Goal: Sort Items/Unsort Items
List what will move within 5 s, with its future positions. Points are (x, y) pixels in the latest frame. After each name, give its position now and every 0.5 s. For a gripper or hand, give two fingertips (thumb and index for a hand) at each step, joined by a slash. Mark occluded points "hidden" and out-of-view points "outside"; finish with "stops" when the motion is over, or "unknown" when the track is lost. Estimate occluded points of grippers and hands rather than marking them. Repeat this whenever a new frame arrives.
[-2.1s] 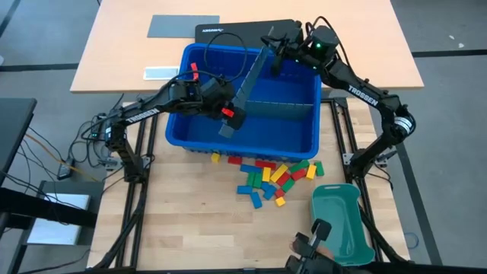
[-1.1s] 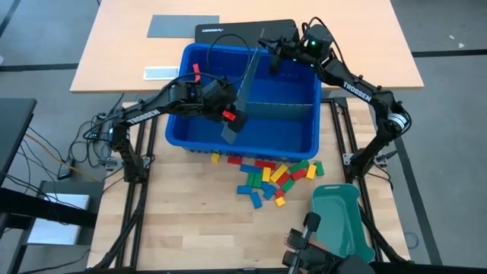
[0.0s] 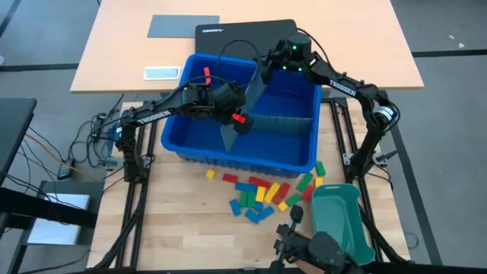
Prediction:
long grey slotted divider: (246, 122) (246, 122) (247, 123) (247, 121) (249, 123) (249, 123) (250, 118) (251, 114) (252, 109) stops
hand on the right: (289, 259)/(300, 244) (292, 263)/(306, 247) outside (295, 250)/(314, 243) (298, 253)/(317, 248) outside outside outside outside outside outside
robot's left gripper: (240, 112)/(240, 112) (241, 114)/(241, 114) (244, 120)/(244, 120) (246, 124)/(247, 125) (242, 115)/(246, 119) (234, 108)/(236, 111) (229, 114)/(229, 114) (247, 122)/(247, 122) (250, 130)/(250, 130) (242, 127)/(242, 127) (232, 112)/(232, 112)
robot's right gripper: (253, 59)/(253, 59) (256, 53)/(256, 53) (256, 57)/(256, 57) (261, 52)/(261, 51) (264, 53)/(264, 52) (248, 82)/(248, 82) (234, 101)/(234, 101) (231, 118)/(231, 118) (235, 125)/(235, 125) (239, 100)/(239, 100) (254, 56)/(254, 56)

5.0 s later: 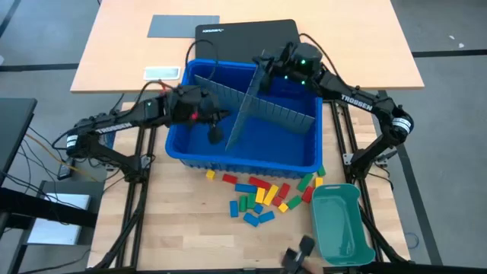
short grey divider: (246, 106) (243, 109) (247, 120) (249, 124) (250, 126) (250, 126) (250, 128) (242, 116) (250, 111) stops
long grey slotted divider: (253, 106) (250, 116) (248, 127) (248, 129) (248, 129) (248, 129) (250, 132) (253, 125) stops
hand on the left: outside outside outside outside outside (199, 269)/(187, 268) (202, 272)/(196, 266) (194, 272)/(186, 266) outside outside (183, 272)/(174, 265)
robot's left gripper: (232, 112)/(232, 112) (215, 91)/(215, 92) (211, 95)/(212, 100) (207, 103)/(206, 111) (210, 110)/(208, 119) (214, 111)/(211, 119) (213, 111)/(213, 112) stops
robot's right gripper: (254, 56)/(254, 56) (257, 59)/(257, 59) (254, 62)/(255, 62) (252, 74)/(252, 72) (251, 84)/(252, 80) (251, 85)/(252, 81) (253, 86)/(254, 82) (264, 93)/(264, 90) (268, 113)/(270, 106) (285, 117)/(288, 109) (287, 126)/(288, 119)

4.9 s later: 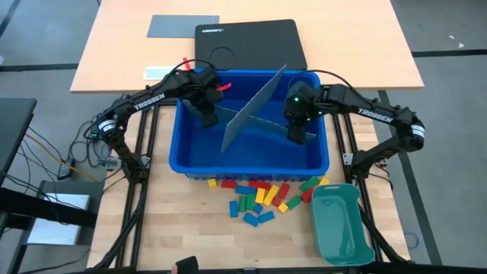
short grey divider: (252, 109) (250, 106) (250, 105) (250, 105) (251, 105) (251, 106) (251, 107) (249, 107) (249, 113) (248, 120) (248, 121)
small yellow cube: (212, 183) (212, 183) (212, 183) (212, 184) (214, 189) (216, 199) stops
red block: (228, 183) (228, 183) (228, 183) (228, 184) (228, 189) (228, 194) stops
long red block: (259, 184) (259, 184) (259, 184) (260, 185) (265, 186) (272, 186) stops
red block: (284, 190) (284, 190) (284, 190) (284, 191) (288, 192) (293, 194) stops
robot's left gripper: (212, 110)/(212, 110) (212, 108)/(212, 108) (211, 108)/(211, 109) (212, 110)/(212, 110) (213, 113)/(213, 113) (213, 116)/(213, 116) (214, 119)/(214, 120) (211, 114)/(212, 119) (212, 100)/(215, 107) (197, 91)/(202, 97) (185, 99)/(191, 103)
robot's right gripper: (287, 128)/(288, 121) (290, 121)/(293, 113) (294, 109)/(294, 108) (293, 105)/(293, 105) (293, 103)/(293, 103) (292, 101)/(292, 101) (290, 99)/(290, 99) (288, 103)/(290, 98) (292, 99)/(294, 91) (303, 83)/(308, 76) (304, 78)/(309, 72)

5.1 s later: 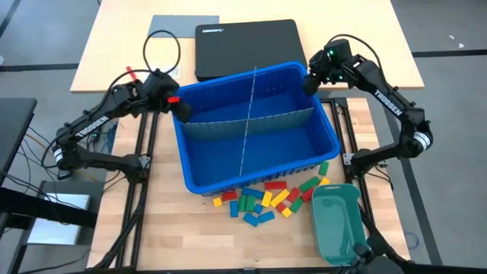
blue plastic bin: (254, 127) (256, 126) (257, 125) (259, 125) (258, 128) (258, 130) (260, 126) (258, 117) (254, 103) (248, 86) (248, 85)
short grey divider: (248, 121) (250, 120) (252, 119) (253, 120) (251, 124) (249, 127) (253, 123) (251, 116) (247, 99) (243, 83) (242, 81)
long grey slotted divider: (248, 127) (250, 126) (252, 125) (254, 125) (252, 126) (250, 127) (255, 122) (253, 115) (251, 100) (247, 84) (247, 83)
red block: (229, 196) (229, 196) (229, 196) (230, 196) (234, 201) (237, 204) stops
long red block: (275, 185) (275, 185) (275, 185) (276, 185) (280, 184) (284, 184) stops
hand on the right: outside outside outside (342, 267)/(354, 251) (341, 264)/(352, 249) (340, 262)/(352, 247) (340, 263)/(352, 247) (339, 260)/(352, 245) (336, 256)/(350, 241) (337, 240)/(352, 228) (334, 231)/(349, 220)
robot's left gripper: (179, 101)/(185, 105) (166, 108)/(178, 114) (176, 111)/(188, 117) (182, 100)/(192, 105) (186, 80)/(194, 86) (169, 109)/(179, 112) (178, 119)/(187, 120) (184, 96)/(193, 97) (190, 70)/(199, 72) (188, 52)/(197, 54) (187, 50)/(195, 52)
robot's right gripper: (304, 77)/(309, 71) (301, 78)/(309, 71) (304, 82)/(312, 77) (302, 80)/(307, 78) (296, 77)/(301, 75) (299, 76)/(304, 73) (299, 77)/(304, 74) (301, 73)/(306, 70) (302, 66)/(308, 65) (303, 52)/(310, 51) (302, 50)/(308, 49)

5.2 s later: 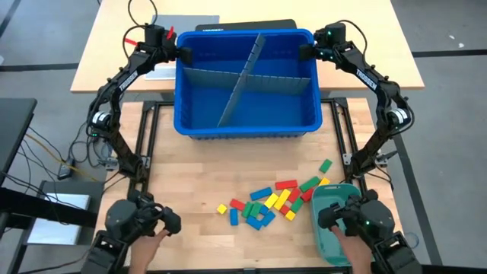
blue plastic bin: (247, 84) (246, 83) (237, 83) stops
short grey divider: (241, 80) (240, 78) (233, 79) (230, 80) (230, 80) (230, 80) (230, 80) (230, 80) (230, 80) (230, 80) (234, 82)
long grey slotted divider: (247, 83) (245, 81) (238, 81) (236, 83) (236, 83) (236, 83) (236, 83) (236, 83) (236, 83) (236, 83) (236, 88)
hand on the left: (167, 231)/(154, 220) (163, 227)/(149, 215) (154, 226)/(143, 214) (151, 225)/(141, 213) (146, 244)/(130, 229) outside (150, 245)/(139, 231) (152, 242)/(142, 225) (151, 255)/(138, 242) (154, 257)/(142, 244) (154, 257)/(142, 244)
hand on the right: (333, 227)/(348, 217) (336, 221)/(352, 212) (338, 218)/(354, 210) (324, 234)/(342, 221) (327, 248)/(341, 233) outside outside outside outside (260, 244)/(271, 227) (272, 239)/(280, 222)
robot's left gripper: (184, 47)/(193, 50) (178, 44)/(187, 48) (172, 41)/(181, 46) (165, 39)/(175, 44) (167, 34)/(177, 40) (190, 59)/(195, 69) (189, 63)/(192, 74) (188, 63)/(190, 74) (199, 69)/(203, 79) (203, 68)/(207, 78) (204, 68)/(208, 78)
robot's right gripper: (302, 47)/(308, 46) (306, 39)/(314, 36) (307, 33)/(316, 30) (289, 37)/(295, 33) (289, 46)/(290, 46) (267, 81)/(268, 78) (263, 91)/(264, 85) (260, 95)/(261, 89) (245, 57)/(245, 56) (233, 41)/(234, 41) (243, 43)/(243, 43)

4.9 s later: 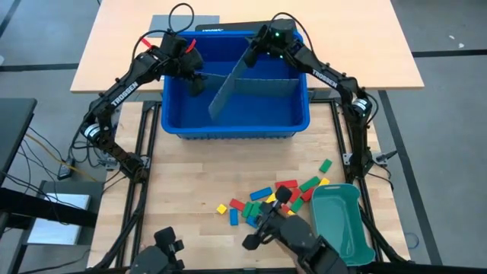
short grey divider: (231, 80) (233, 85) (231, 90) (231, 90) (233, 87) (236, 82) (238, 77) (238, 76) (239, 74) (237, 77) (236, 81)
long grey slotted divider: (236, 85) (234, 91) stops
hand on the left: (154, 257)/(142, 244) (154, 258)/(142, 246) (155, 260)/(143, 247) (169, 267)/(159, 257) (178, 262)/(169, 252) stops
hand on the right: (272, 238)/(280, 221) (265, 253)/(273, 239) (257, 270)/(266, 260) outside outside (251, 272)/(255, 266) (260, 272)/(270, 263) (283, 255)/(291, 238) (277, 243)/(285, 225) (267, 249)/(273, 227) (259, 259)/(262, 232)
robot's left gripper: (204, 68)/(208, 78) (204, 67)/(208, 77) (203, 70)/(207, 79) (209, 86)/(210, 96) (212, 87)/(215, 97) (213, 83)/(216, 93) (211, 79)/(215, 89) stops
robot's right gripper: (244, 39)/(244, 39) (236, 44)/(236, 44) (228, 65)/(229, 62) (220, 85)/(220, 85) (218, 96)/(218, 96) (223, 97)/(223, 97) (229, 79)/(229, 78) (252, 38)/(252, 38) (244, 32)/(244, 32) (241, 44)/(241, 44) (227, 54)/(227, 54)

